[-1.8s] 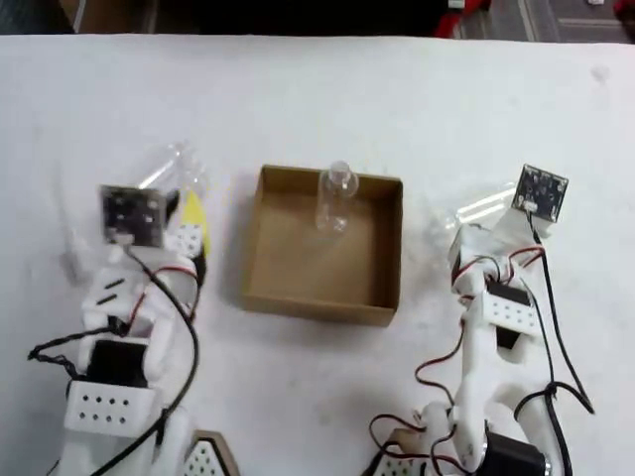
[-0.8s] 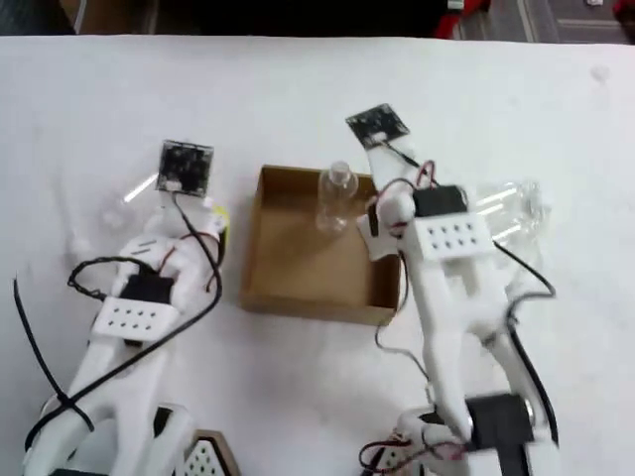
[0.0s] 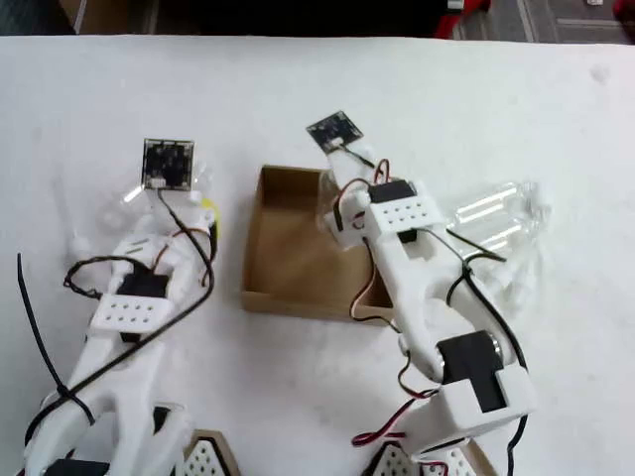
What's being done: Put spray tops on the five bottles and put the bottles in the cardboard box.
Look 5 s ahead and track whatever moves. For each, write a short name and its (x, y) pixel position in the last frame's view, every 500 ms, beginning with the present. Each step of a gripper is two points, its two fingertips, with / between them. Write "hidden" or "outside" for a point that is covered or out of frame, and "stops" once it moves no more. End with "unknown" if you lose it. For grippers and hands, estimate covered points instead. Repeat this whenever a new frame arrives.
clear plastic bottle: (334, 197) (327, 192) (330, 192) (330, 192) (330, 192) (330, 192) (329, 193) (324, 196) (321, 198) stops
right gripper: (338, 214)/(349, 209) (329, 208)/(340, 203) (347, 226)/(359, 221) (393, 224)/(405, 220) (402, 242)/(414, 239) (389, 252)/(401, 249) (388, 255)/(399, 251) (388, 256)/(398, 250) (390, 255)/(400, 248) (394, 249)/(404, 243) (398, 243)/(409, 237)

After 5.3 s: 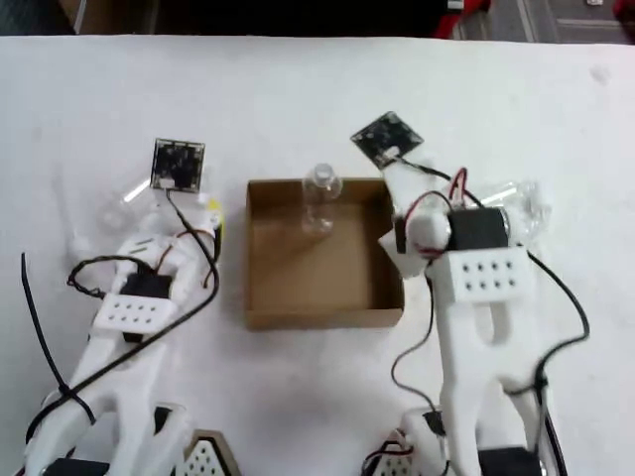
left gripper: (199, 203)/(212, 202) (199, 203)/(212, 202) (200, 204)/(213, 203) (192, 189)/(205, 191) (184, 157)/(197, 163) (178, 143)/(193, 154) (173, 146)/(191, 159) (174, 151)/(194, 167) (175, 152)/(190, 165) (178, 142)/(192, 154) (185, 139)/(204, 148)
right gripper: (401, 240)/(412, 234) (422, 227)/(434, 225) (441, 217)/(453, 219) (449, 218)/(461, 222) (451, 217)/(463, 222) (448, 217)/(459, 220) (444, 216)/(454, 218) stops

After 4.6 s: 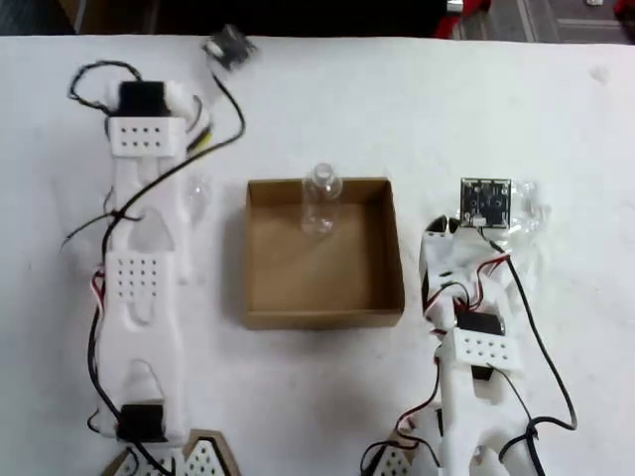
clear plastic bottle: hidden hidden hidden (236, 197) (261, 202) (269, 207) (271, 215) (272, 214) (277, 203) stops
left gripper: (179, 140)/(192, 152) (186, 138)/(206, 148) (194, 137)/(220, 144) (236, 152)/(260, 158) (246, 159)/(269, 165) (251, 164)/(273, 169) (251, 174)/(273, 178) (251, 174)/(273, 177) (250, 162)/(273, 167) (257, 161)/(277, 164) (263, 160)/(281, 162)

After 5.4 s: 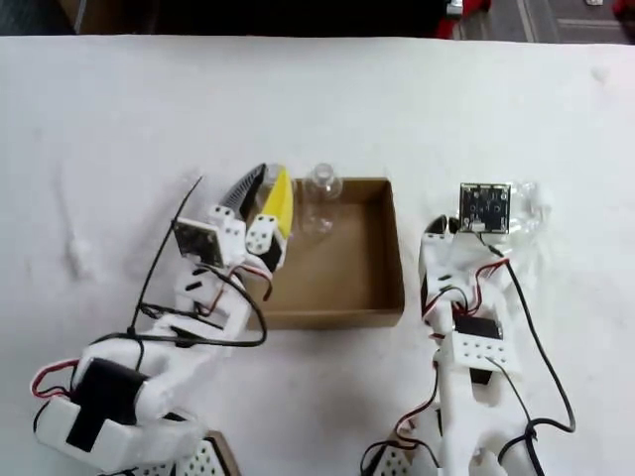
clear plastic bottle: (275, 205) (275, 206) (274, 211) (271, 222) (273, 218) (273, 218) (273, 218) (273, 218) (274, 218) hidden hidden
left gripper: (265, 164)/(284, 166) (264, 164)/(283, 165) (264, 164)/(288, 165) (266, 165)/(300, 168) (260, 168)/(314, 170) (228, 172)/(295, 165) (220, 193)/(273, 183) (237, 230)/(267, 225) (258, 253)/(273, 253) (265, 246)/(279, 248) (269, 239)/(283, 241)

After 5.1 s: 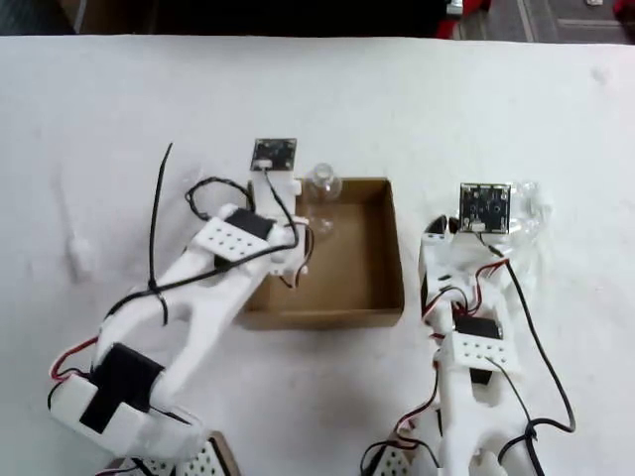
left gripper: (270, 238)/(284, 240) (264, 231)/(278, 233) (261, 229)/(276, 230) (204, 229)/(219, 227) (160, 224)/(173, 222) (154, 222)/(172, 220) (151, 223)/(178, 219) (151, 223)/(178, 219) (153, 224)/(180, 222) (153, 224)/(180, 222) (151, 214)/(178, 212)

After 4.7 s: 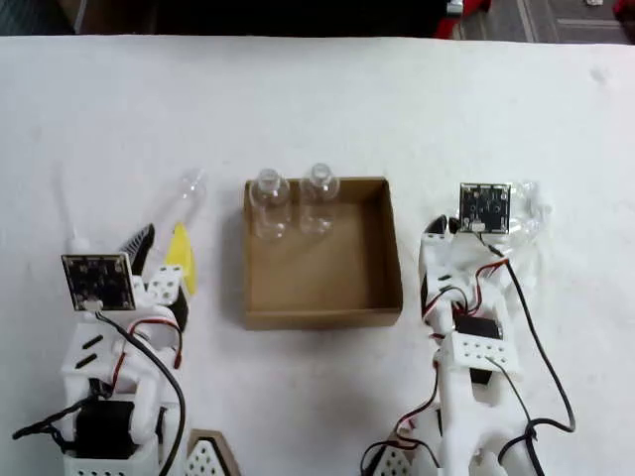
clear plastic bottle: (174, 212) (174, 212) (174, 212) (174, 212) (174, 212) (174, 212) (174, 212) (172, 212) (165, 212) (167, 219) (175, 226)
left gripper: (153, 224)/(180, 222) (150, 207)/(177, 205) (147, 190)/(175, 188) (151, 174)/(180, 175) (176, 162)/(206, 177) (182, 164)/(210, 177) (182, 174)/(208, 188) (181, 174)/(205, 189) (179, 165)/(199, 174) (190, 169)/(212, 180) (192, 179)/(218, 192)

